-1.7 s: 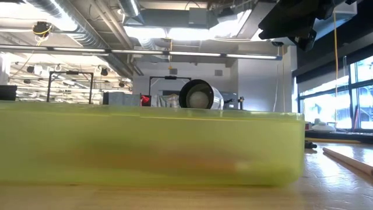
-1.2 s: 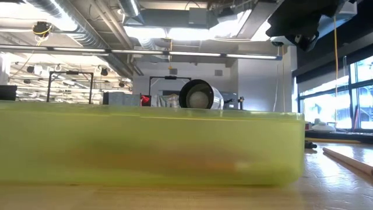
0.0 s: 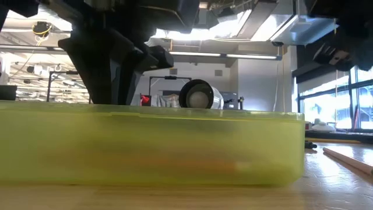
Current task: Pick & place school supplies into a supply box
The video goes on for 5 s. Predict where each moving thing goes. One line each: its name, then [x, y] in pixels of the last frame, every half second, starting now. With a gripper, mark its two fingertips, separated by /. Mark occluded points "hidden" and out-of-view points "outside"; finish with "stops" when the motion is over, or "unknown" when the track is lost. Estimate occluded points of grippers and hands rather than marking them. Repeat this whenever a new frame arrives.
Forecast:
black pen: [166, 127] [166, 141] [163, 150] [162, 152] stops
black pen: hidden hidden hidden hidden hidden hidden hidden hidden [280, 19] [252, 46] [218, 80]
robot's left gripper: [119, 122]/[114, 122] [122, 120]/[115, 120] [124, 113]/[107, 110] [127, 108]/[120, 102] [121, 102]/[111, 92] [121, 99]/[111, 87] [117, 46]/[104, 27] [91, 27]/[75, 12] outside outside outside
robot's right gripper: outside/[369, 68] outside outside outside outside outside outside outside [285, 24]/[281, 27] [146, 1]/[148, 6] [135, 79]/[136, 82]

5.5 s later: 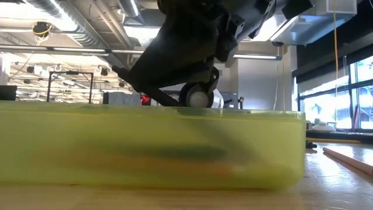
black pen: [184, 113] [175, 125] [165, 136] [157, 145] stops
yellow pen: hidden hidden hidden hidden hidden hidden hidden hidden hidden [134, 87] [148, 63]
robot's left gripper: outside [96, 12]/[94, 2] [128, 54]/[136, 53] [137, 89]/[144, 89] [130, 108]/[137, 108] [131, 112]/[143, 111] [128, 134]/[139, 135] [131, 135]/[136, 136] [130, 129]/[132, 129] [148, 87]/[149, 86] [173, 52]/[173, 49]
robot's right gripper: [135, 81]/[137, 85] [163, 49]/[165, 61] [291, 7]/[283, 20] [293, 17]/[288, 27] [273, 34]/[272, 42] [266, 40]/[266, 46] [267, 41]/[267, 47] [268, 43]/[268, 49] [274, 45]/[273, 52] [287, 62]/[287, 67] [299, 70]/[300, 75]

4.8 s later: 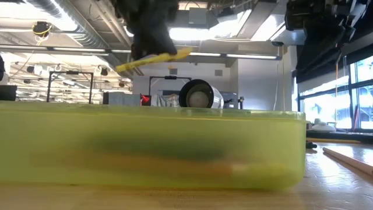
yellow pen: [154, 59] [139, 68] [149, 118] hidden hidden hidden hidden hidden hidden hidden hidden
robot's left gripper: [173, 58]/[174, 56] [173, 68]/[173, 64] [174, 119]/[175, 117] [176, 120]/[177, 118] [173, 118]/[177, 110] [192, 49]/[196, 33] [190, 52]/[195, 38] stops
robot's right gripper: [296, 70]/[297, 75] [299, 69]/[300, 74] [299, 69]/[300, 74] [300, 69]/[300, 74] [293, 63]/[294, 69] [294, 102]/[298, 105] [297, 121]/[300, 123] [335, 118]/[315, 123] [352, 134]/[313, 131] outside/[322, 169] [346, 177]/[331, 174]

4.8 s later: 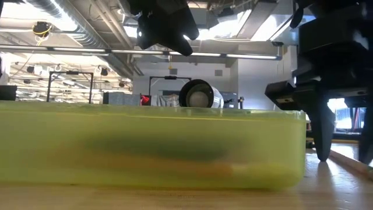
translucent green supply box: [150, 146] [148, 145] [145, 145] stops
tan wooden pencil: [353, 164] [346, 163] [339, 161] [332, 160] stops
robot's left gripper: [191, 53]/[196, 40] [191, 53]/[196, 40] [189, 51]/[194, 36] stops
robot's right gripper: [364, 181]/[330, 174] [333, 175]/[333, 175] [336, 178]/[332, 175] [336, 175]/[333, 173] [341, 168]/[336, 166] [353, 172]/[331, 164] [358, 177]/[333, 166] outside outside outside outside

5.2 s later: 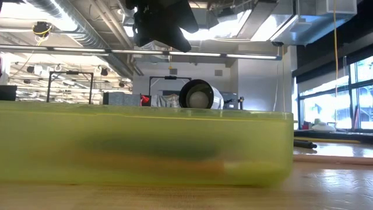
tan wooden pencil: [333, 159] [333, 159] [333, 159] [333, 159] [333, 158] [333, 156] [331, 120] [294, 51] [235, 72] [176, 92] [155, 104]
robot's left gripper: [190, 49]/[195, 34] [190, 49]/[195, 34] [190, 49]/[195, 34] [190, 49]/[195, 34] [190, 49]/[195, 34] [190, 49]/[195, 34] [190, 49]/[195, 34] [153, 54]/[153, 35] [100, 28]/[102, 13] [95, 19]/[98, 2] [97, 18]/[100, 2]
robot's right gripper: outside outside outside outside outside outside outside [370, 55]/[367, 56] [257, 48]/[256, 50] [193, 90]/[194, 91] [193, 110]/[194, 111]

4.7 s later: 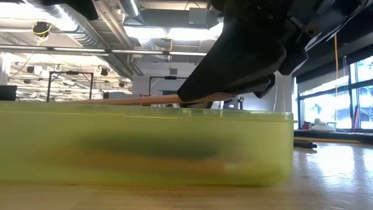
tan wooden pencil: [153, 100] [157, 106] [161, 112] [156, 107] hidden hidden hidden hidden hidden hidden hidden
robot's left gripper: [97, 18]/[99, 2] [97, 18]/[100, 2] [98, 18]/[101, 1] [98, 18]/[101, 1] [100, 18]/[103, 1] [142, 25]/[145, 14] [176, 54]/[174, 52] [190, 104]/[186, 105] [189, 118]/[185, 121] [193, 117]/[185, 121] [198, 123]/[192, 129]
robot's right gripper: [183, 97]/[184, 98] [193, 110]/[194, 110] [191, 108]/[195, 112] [179, 81]/[185, 98] [184, 79]/[188, 94] [264, 21]/[259, 32] [254, 37]/[254, 47] [252, 46]/[253, 56] [252, 47]/[253, 57] [254, 51]/[256, 61] [254, 51]/[256, 60]

